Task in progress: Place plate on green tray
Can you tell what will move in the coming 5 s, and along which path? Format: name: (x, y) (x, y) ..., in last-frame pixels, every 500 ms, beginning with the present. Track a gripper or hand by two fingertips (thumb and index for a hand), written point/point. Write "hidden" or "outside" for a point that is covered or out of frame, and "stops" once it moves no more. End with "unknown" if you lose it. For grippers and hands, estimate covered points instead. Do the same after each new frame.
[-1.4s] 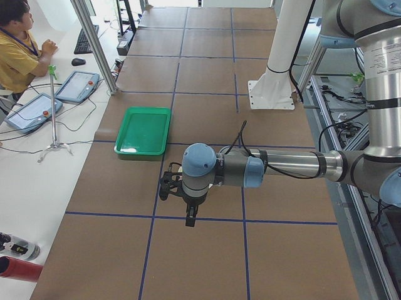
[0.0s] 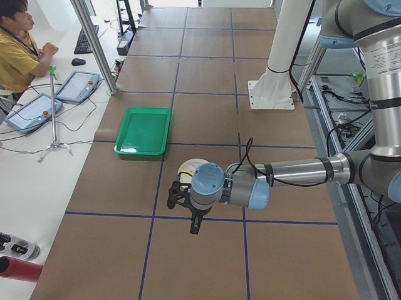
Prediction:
white plate with yellow utensil: (195, 173) (195, 173) (195, 173) (195, 173) (196, 165) (193, 151) (175, 124) (164, 124) (153, 126) (145, 130) (141, 132)
black robot gripper: (194, 234)/(195, 231) (192, 223)/(193, 220) (190, 213)/(191, 209) (189, 202)/(189, 198) (188, 191)/(189, 188) (182, 175)/(183, 172) (164, 146)/(165, 144) (153, 144)/(154, 141) (144, 145)/(144, 142) (137, 145)/(138, 142) (131, 159)/(131, 156)
person's nearer hand (right in image): (53, 46)/(58, 49) (54, 48)/(58, 52) (54, 51)/(58, 56) (54, 54)/(58, 60) stops

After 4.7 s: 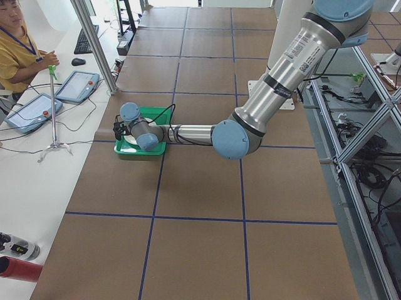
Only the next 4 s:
black robot gripper: (134, 146)/(135, 142) (128, 170)/(129, 167) (121, 195)/(123, 192) (115, 219)/(117, 216) (133, 234)/(135, 230) (161, 247)/(162, 243) (188, 260)/(189, 257) (187, 255)/(188, 251) (184, 249)/(184, 245)
person's nearer hand (right in image): (54, 53)/(59, 61) (55, 53)/(59, 61) (55, 54)/(58, 61) (55, 54)/(58, 61) (54, 56)/(58, 62) (53, 60)/(56, 65) (51, 63)/(55, 68) stops

